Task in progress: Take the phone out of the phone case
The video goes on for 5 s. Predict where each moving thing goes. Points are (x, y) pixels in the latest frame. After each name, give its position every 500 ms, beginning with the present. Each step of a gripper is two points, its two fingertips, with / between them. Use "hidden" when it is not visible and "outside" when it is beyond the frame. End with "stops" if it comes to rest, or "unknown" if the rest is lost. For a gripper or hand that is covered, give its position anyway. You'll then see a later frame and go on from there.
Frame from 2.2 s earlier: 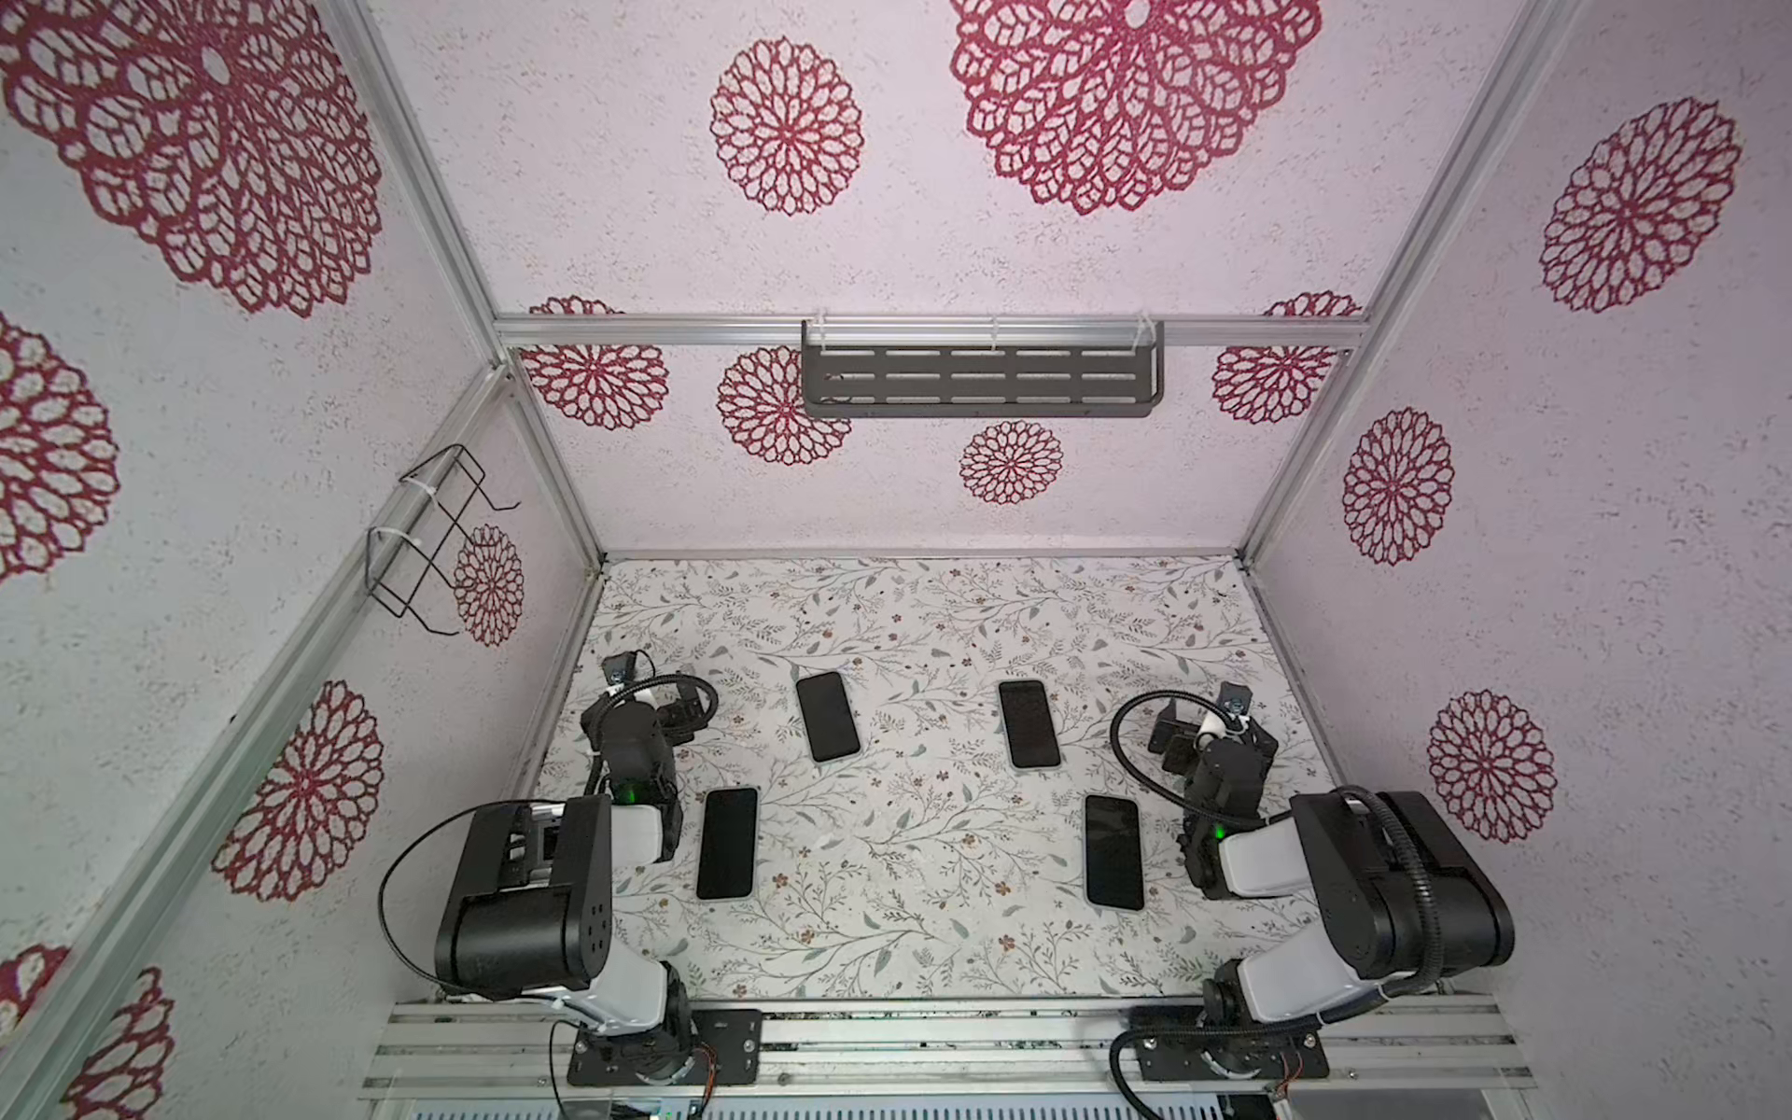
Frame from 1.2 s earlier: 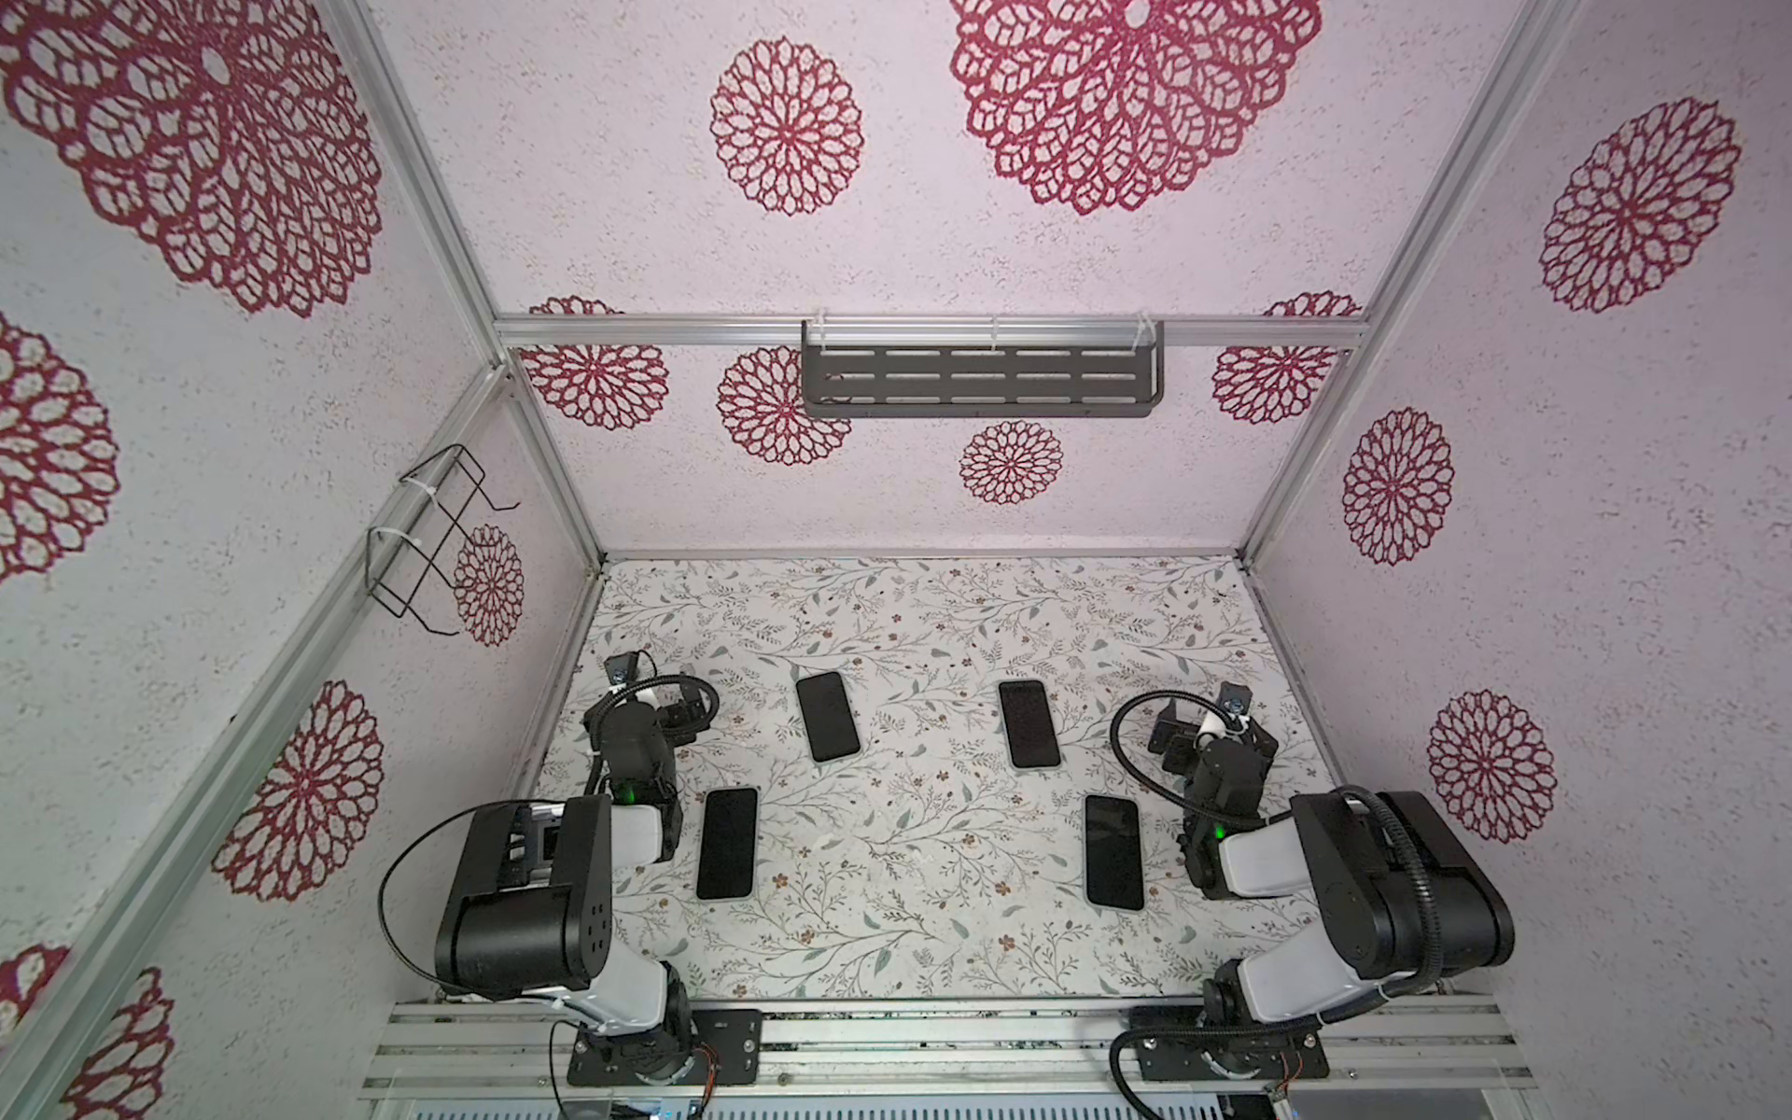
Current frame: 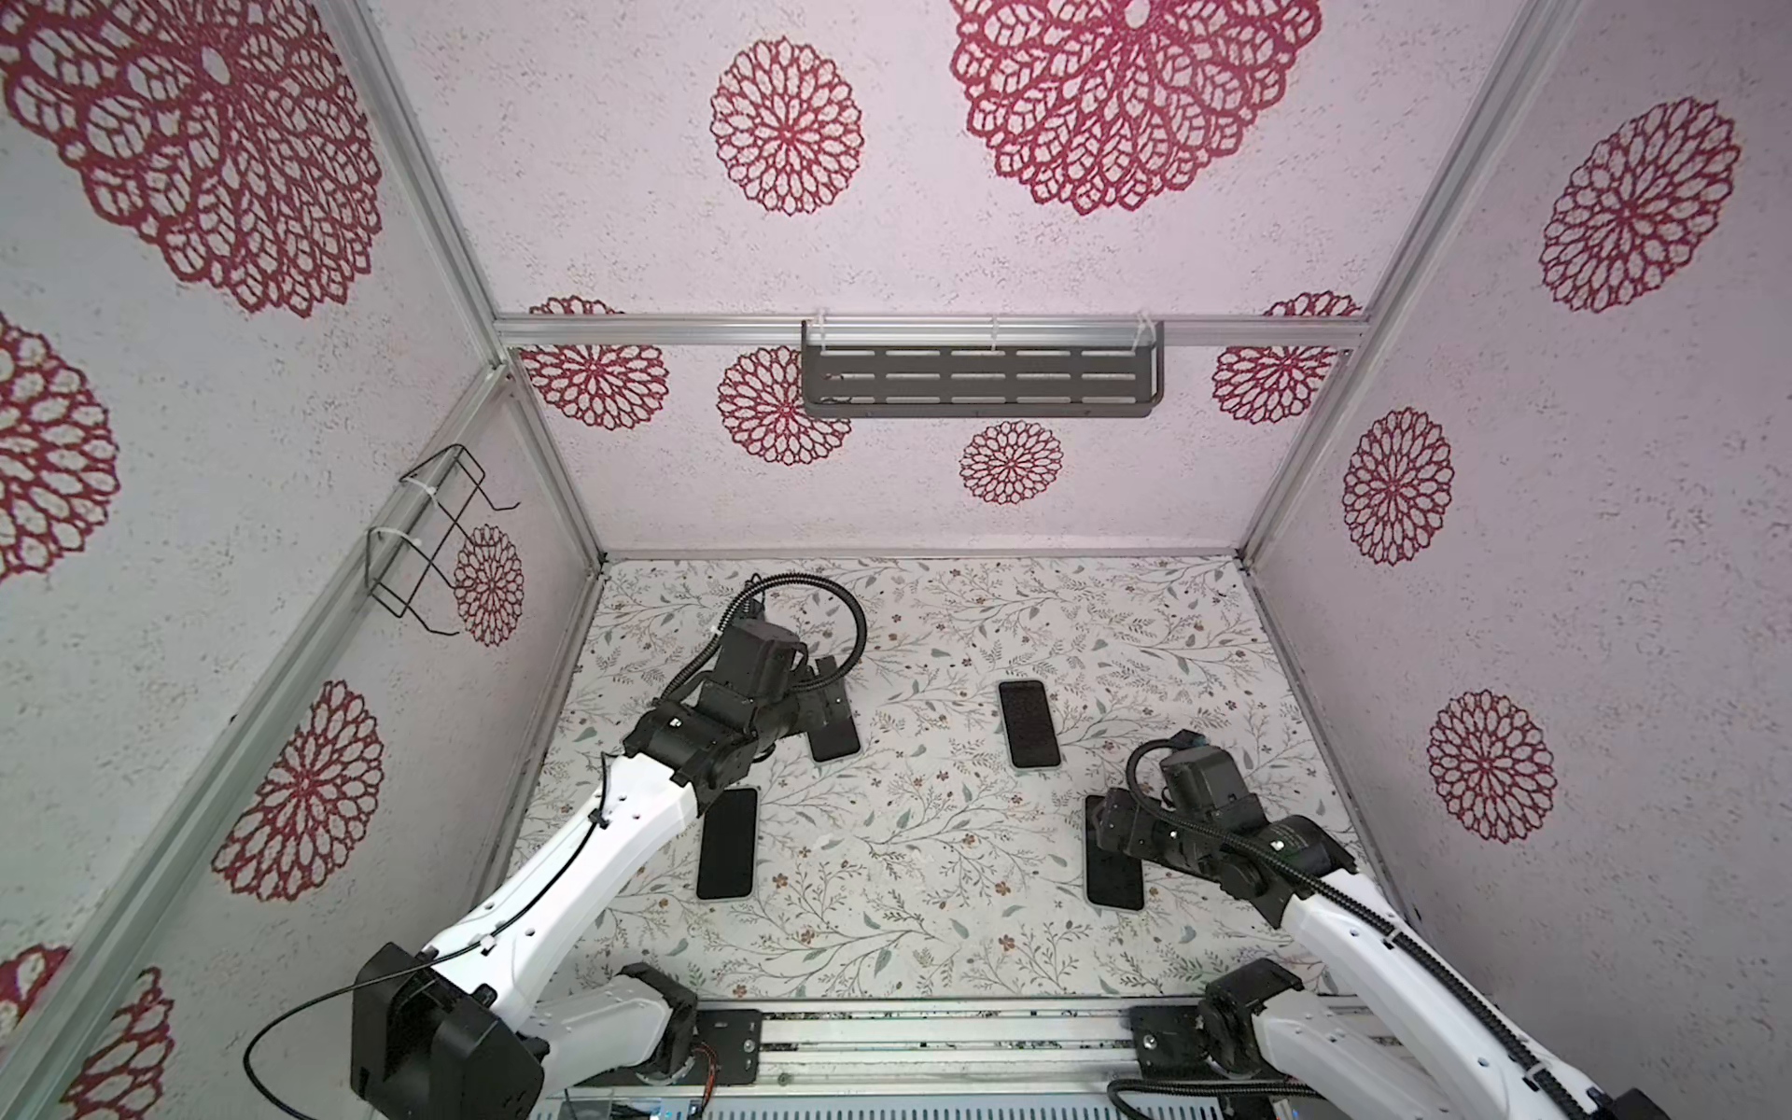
black smartphone: (1114, 851) (1114, 851) (1114, 851) (1096, 837) (1078, 823) (1058, 814) (1037, 811) (1023, 808) (1005, 790) (971, 730) (925, 609)
light blue phone case: (1114, 851) (1114, 851) (1114, 851) (1096, 837) (1078, 823) (1058, 814) (1037, 811) (1023, 808) (1005, 790) (971, 730) (925, 609)
robot's left gripper: (769, 699)/(839, 679) (788, 715)/(855, 693) (798, 719)/(863, 696) (821, 722)/(883, 698) (883, 732)/(938, 706) (945, 760)/(988, 726) (980, 764)/(1015, 736) (998, 775)/(1019, 763) (1003, 779)/(1009, 776) (928, 673)/(935, 669) (897, 601)/(902, 597)
robot's right gripper: (1096, 816)/(1165, 839) (1077, 877)/(1150, 892) (1081, 881)/(1145, 892) (1083, 881)/(1139, 890) (1063, 867)/(1117, 874) (1031, 845)/(1079, 847) (1011, 848)/(1057, 842) (1006, 848)/(1051, 840) (1005, 839)/(1043, 831) (985, 766)/(1036, 760) (972, 670)/(996, 674)

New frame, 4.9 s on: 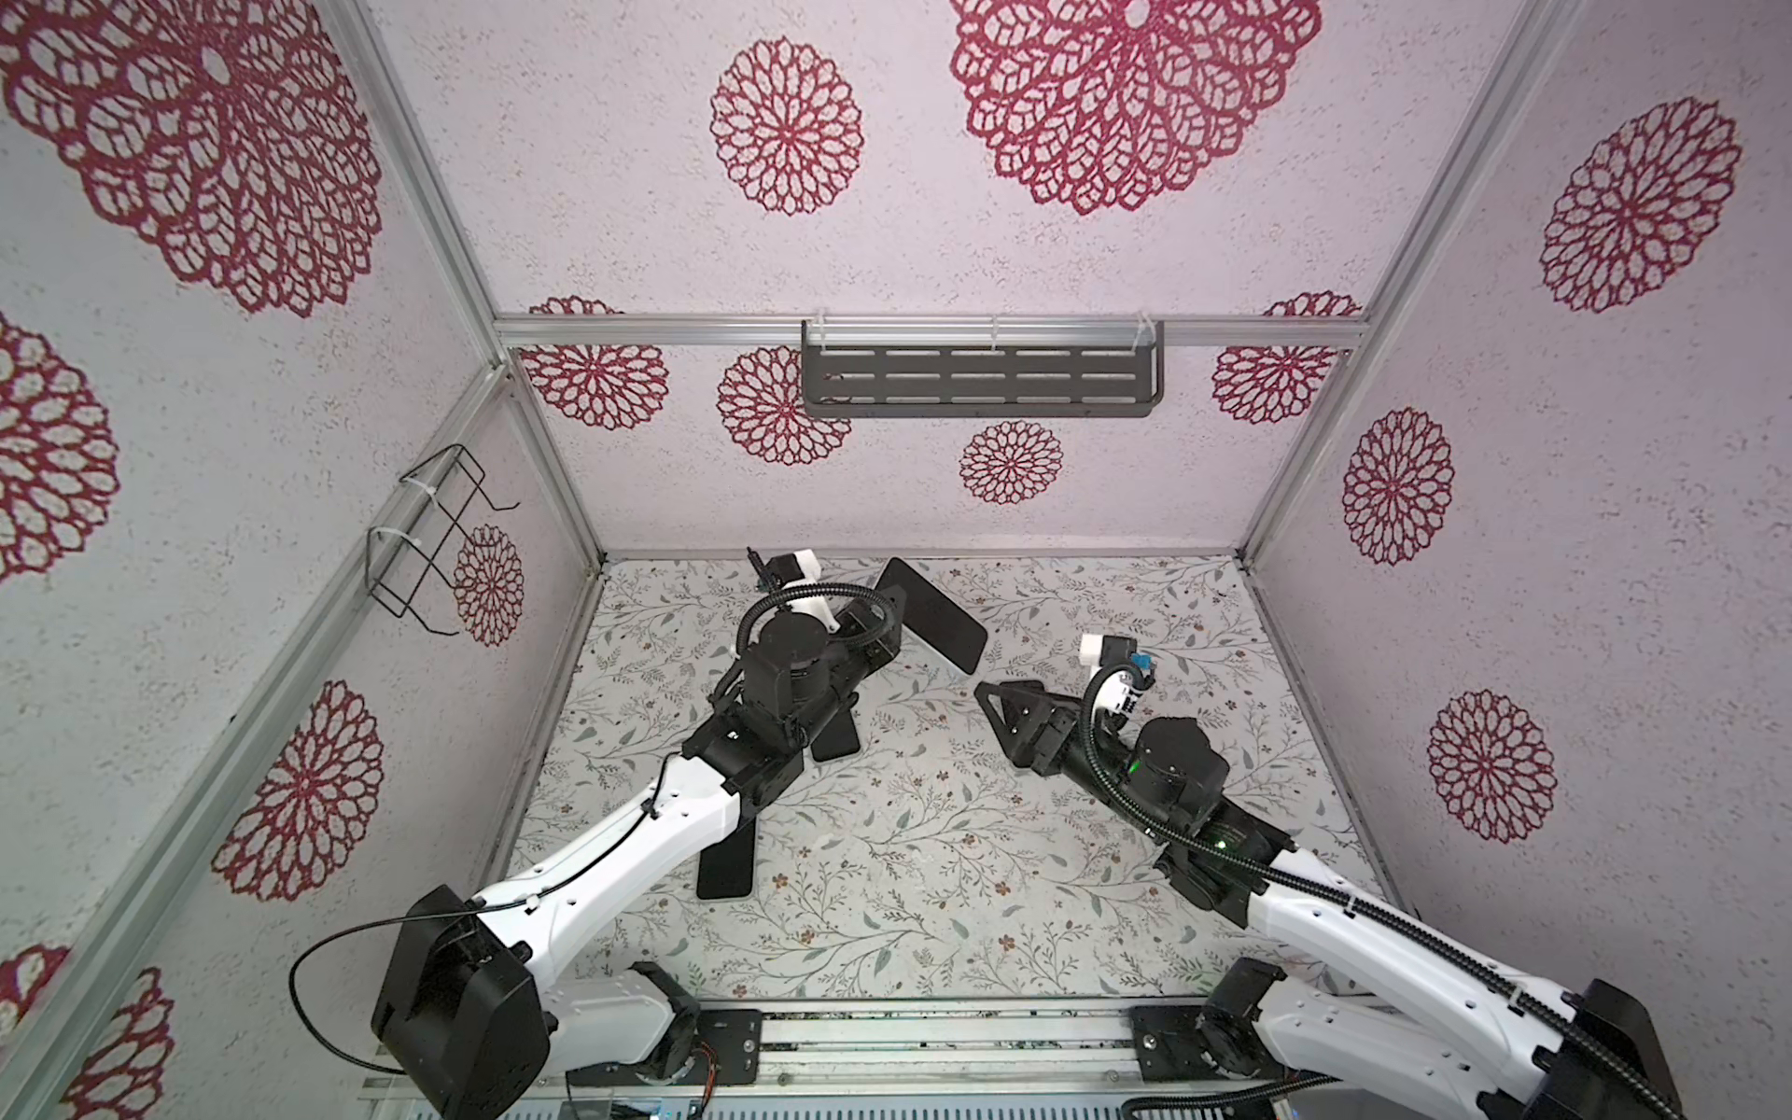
black smartphone: (932, 613) (904, 599) (900, 597) (899, 598) (899, 600) (899, 602) (914, 611) (925, 600) (932, 589) stops
light blue phone case: (932, 613) (904, 599) (900, 597) (899, 599) (899, 601) (899, 604) (914, 614) (925, 603) (932, 592) stops
robot's left gripper: (897, 597)/(903, 593) (861, 593)/(863, 589) (856, 591)/(858, 587) (857, 592)/(858, 588) (855, 594)/(856, 590) (849, 598)/(849, 593) (861, 609)/(861, 602) (885, 594)/(885, 587) (885, 574)/(885, 567) stops
robot's right gripper: (979, 688)/(1010, 690) (955, 650)/(964, 655) (954, 640)/(953, 644) (950, 637)/(948, 639) (953, 635)/(951, 636) (948, 641)/(947, 641) (951, 658)/(951, 658) (973, 668)/(976, 664) (979, 677)/(1013, 644) (971, 642)/(973, 635) (977, 638)/(976, 634)

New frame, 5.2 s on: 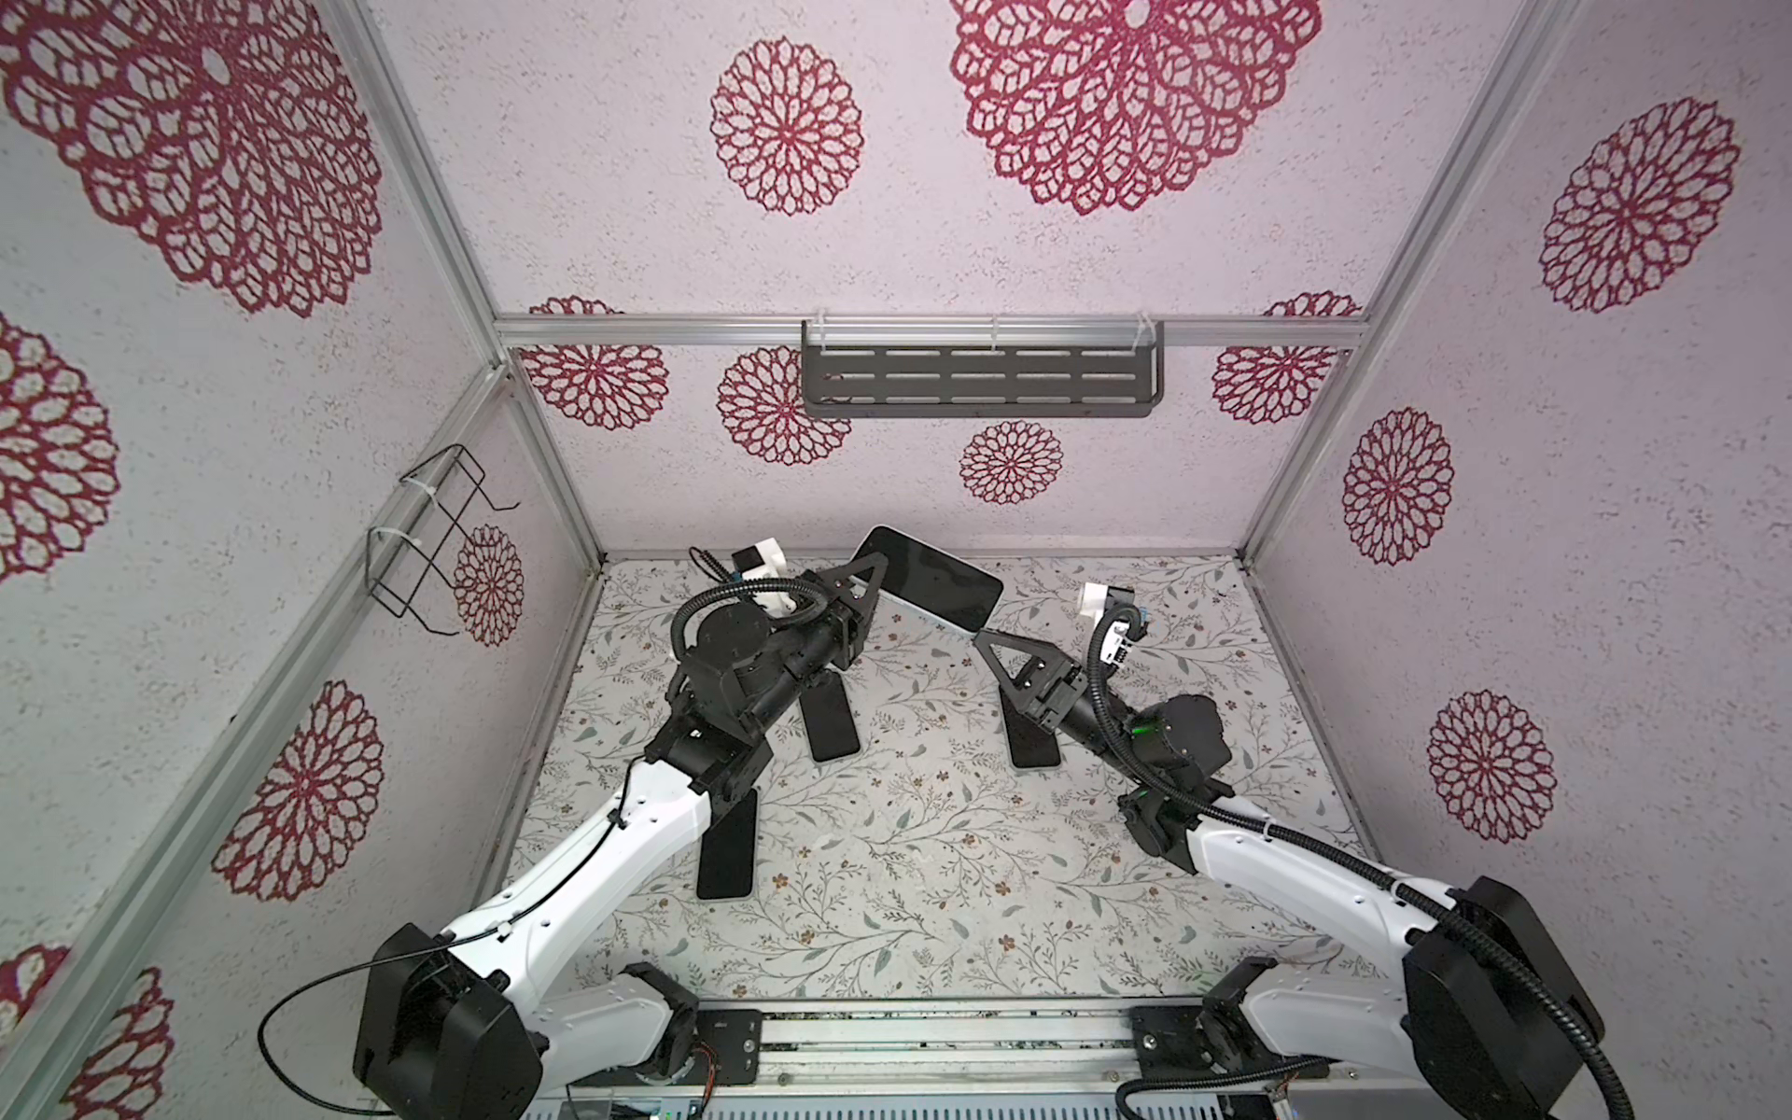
black smartphone: (930, 580) (929, 580) (926, 578) (939, 582) (960, 595) (953, 601) (920, 605) (914, 633) (914, 642) stops
light blue phone case: (930, 580) (929, 581) (926, 578) (939, 582) (960, 595) (953, 601) (920, 605) (914, 633) (914, 642) stops
robot's left gripper: (882, 565)/(883, 559) (883, 567)/(883, 561) (881, 570)/(881, 564) (882, 568)/(882, 562) (915, 574)/(915, 568) (907, 555)/(908, 549) (900, 560)/(904, 561) (902, 585)/(906, 587) (903, 598)/(907, 600) stops
robot's right gripper: (980, 634)/(979, 631) (980, 631)/(977, 628) (970, 629)/(967, 629) (969, 636)/(968, 635) (998, 650)/(1002, 647) (1039, 675)/(1080, 647) (1021, 697)/(1038, 660) (979, 708)/(983, 680) (959, 723)/(960, 695) stops

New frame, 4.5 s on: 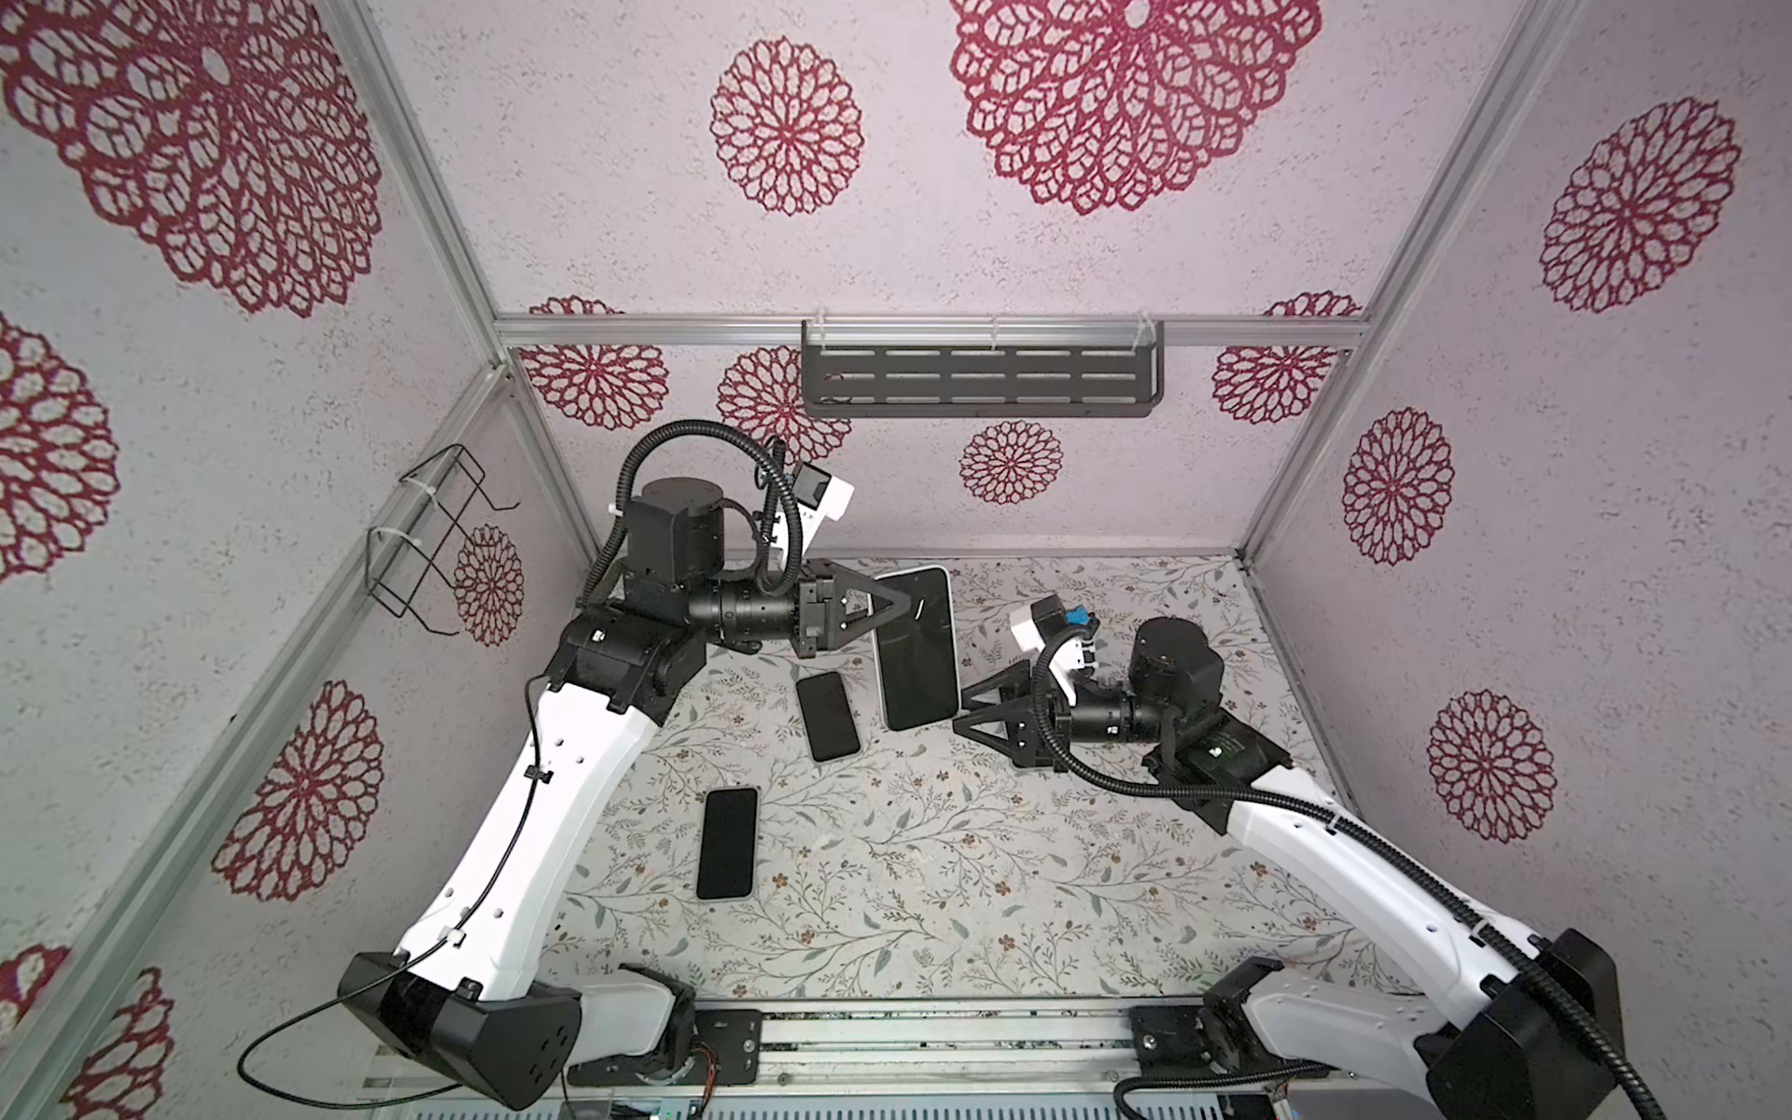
black smartphone: (916, 650) (916, 652) (916, 652) (914, 654) (915, 657) (914, 648) (914, 640) (917, 637) (938, 614) (950, 607) (952, 608)
light blue phone case: (916, 650) (916, 652) (916, 652) (914, 654) (915, 657) (914, 648) (914, 640) (917, 637) (938, 614) (950, 607) (952, 608)
robot's left gripper: (905, 600)/(908, 603) (905, 604)/(909, 607) (905, 603)/(909, 606) (906, 605)/(909, 608) (908, 608)/(911, 611) (913, 600)/(915, 603) (923, 588)/(926, 591) (924, 593)/(927, 594) (919, 547)/(921, 547) (931, 549)/(933, 550) (933, 550)/(935, 551)
robot's right gripper: (956, 724)/(956, 699) (953, 718)/(952, 701) (952, 723)/(951, 709) (949, 723)/(948, 716) (946, 726)/(945, 720) (939, 720)/(938, 711) (933, 717)/(933, 708) (975, 741)/(988, 688) (982, 702)/(985, 677) stops

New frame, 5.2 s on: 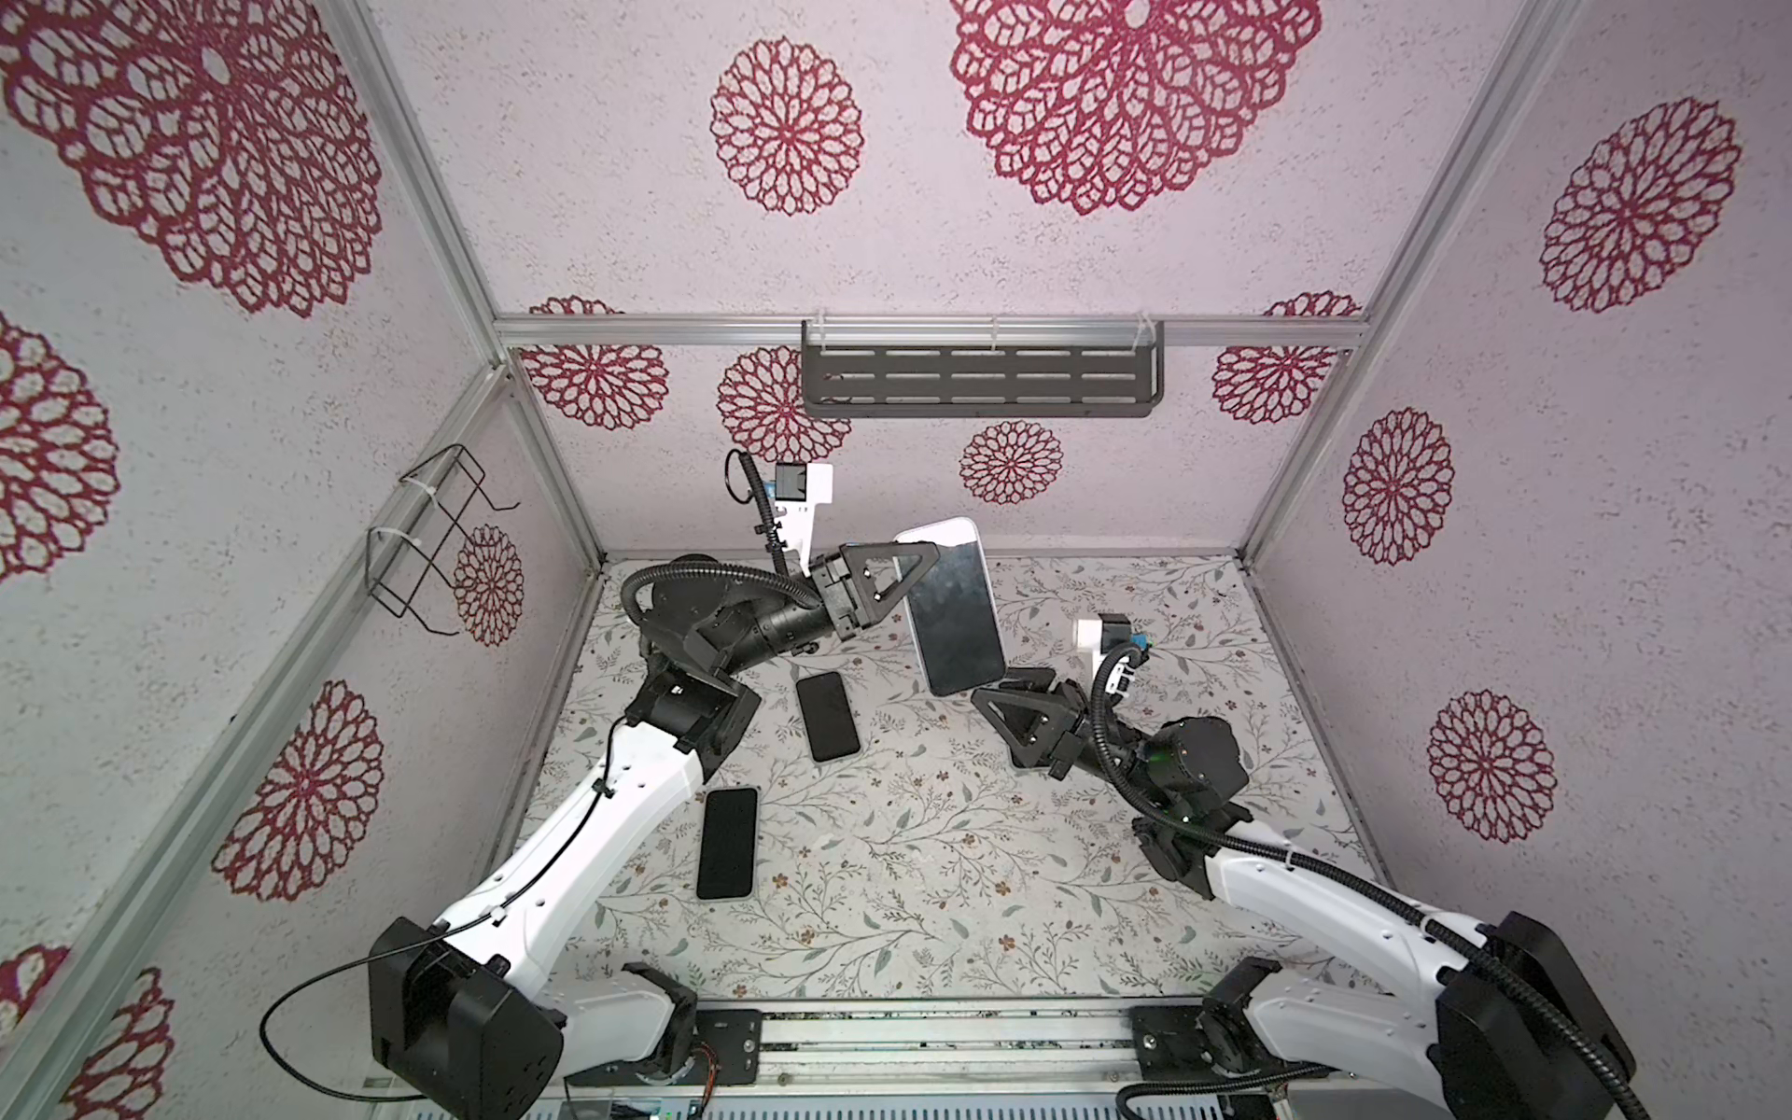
black smartphone: (952, 608) (955, 610) (955, 627) (958, 652) (974, 728) (977, 762) (983, 781) (983, 797) (986, 820) hidden hidden
light blue phone case: (952, 608) (955, 610) (955, 627) (958, 652) (974, 728) (977, 762) (983, 781) (987, 796) (1008, 804) stops
robot's left gripper: (933, 550)/(935, 550) (937, 553)/(938, 554) (937, 571)/(939, 571) (942, 596)/(944, 596) (955, 679)/(960, 678) (950, 737)/(979, 728) (945, 755)/(986, 747) (961, 785)/(1008, 798) (968, 808)/(1015, 842) (971, 804)/(1001, 830) (988, 813)/(996, 821)
robot's right gripper: (976, 694)/(974, 673) (970, 691)/(969, 672) (969, 686)/(968, 671) (976, 686)/(975, 683) (986, 762)/(987, 762) (995, 792)/(997, 793) (1000, 808)/(1002, 810) stops

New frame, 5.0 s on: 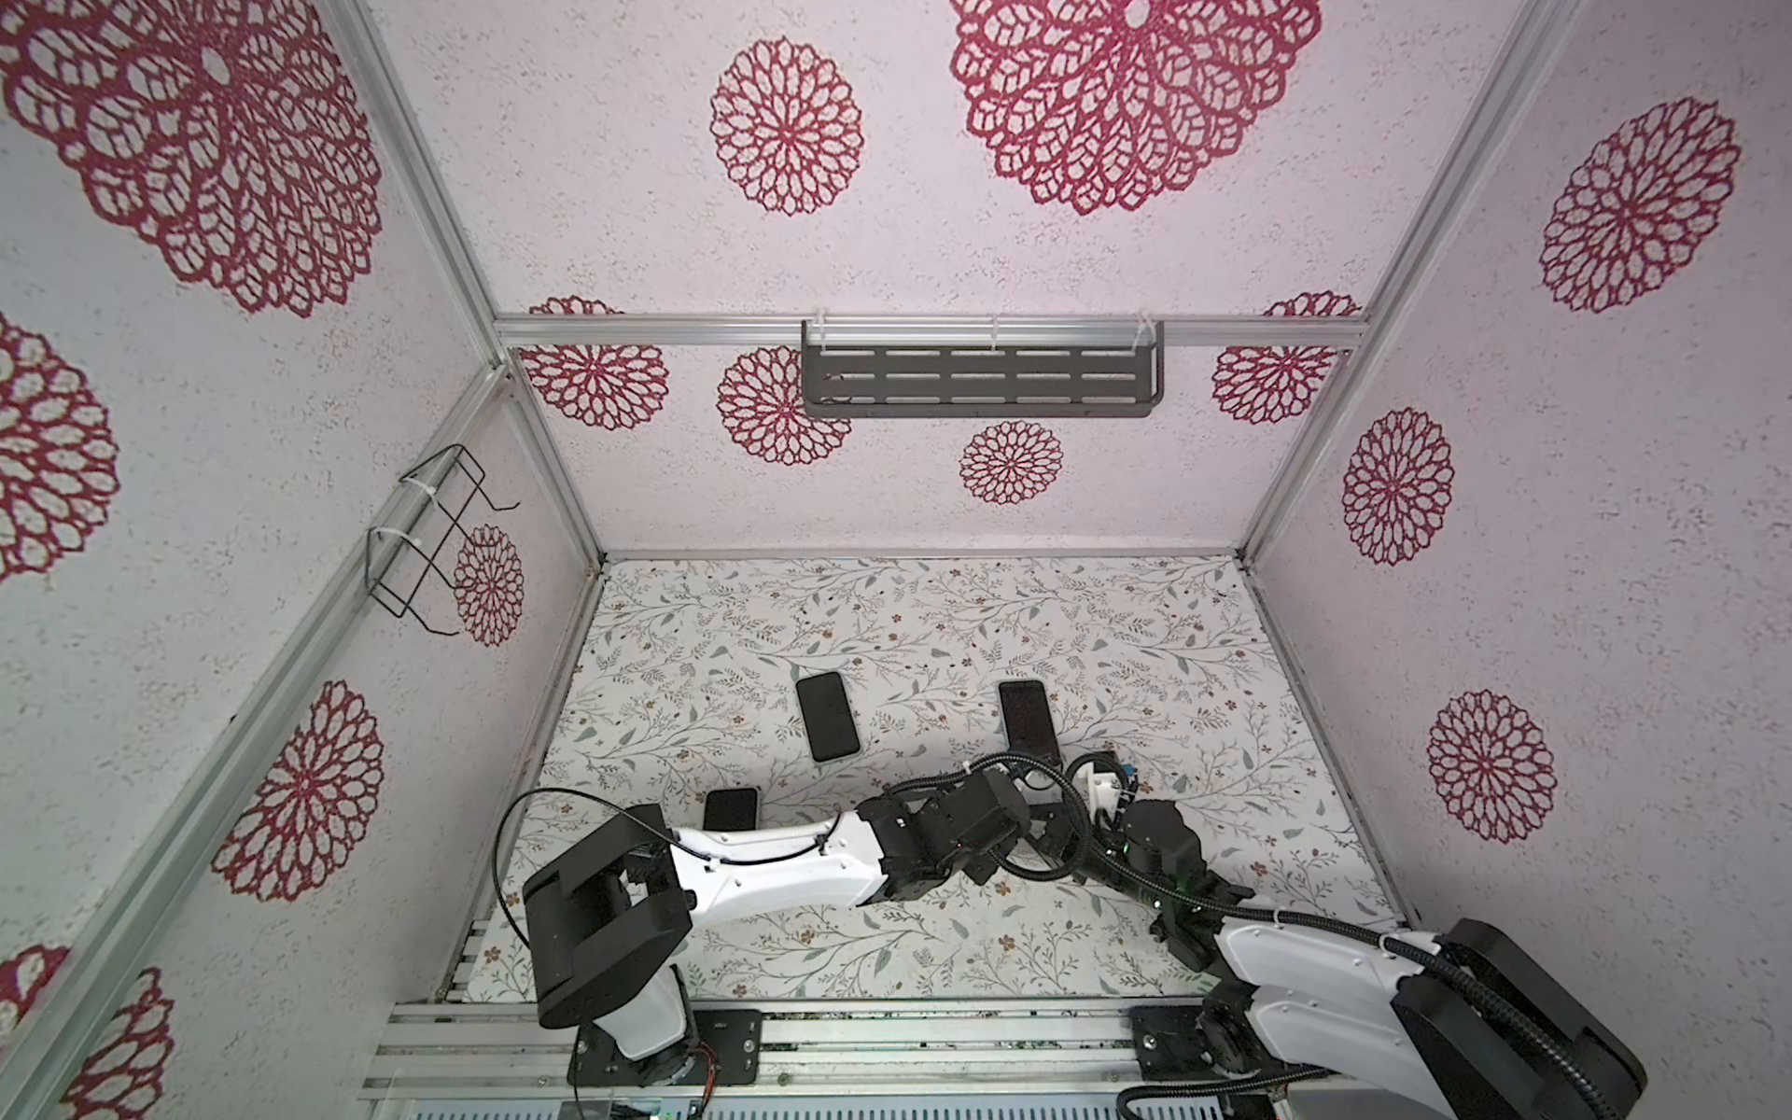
black smartphone: hidden hidden (904, 812) (891, 827) (907, 838) (921, 847) (918, 848) (904, 848) (874, 851) stops
light blue phone case: (1022, 804) (1008, 798) (1000, 797) (997, 805) (992, 815) (984, 822) (991, 829) (960, 837) (930, 840) stops
robot's left gripper: (988, 813)/(996, 821) (982, 813)/(986, 816) (896, 832)/(901, 836) (890, 853)/(893, 857) (914, 868)/(918, 873) (926, 889)/(939, 906) (909, 866)/(948, 904) (767, 778)/(846, 780) (739, 791)/(817, 781) (740, 790)/(816, 772) (801, 753)/(870, 739)
robot's right gripper: (1005, 813)/(1007, 815) (1006, 815)/(1008, 817) (1019, 826)/(1022, 829) (1016, 837)/(1019, 840) (1009, 846)/(1012, 849) (1004, 851)/(1007, 854) (1014, 864)/(1017, 867) (976, 866)/(980, 869) (941, 868)/(950, 874) (943, 861)/(988, 886) (1066, 788)/(1127, 811)

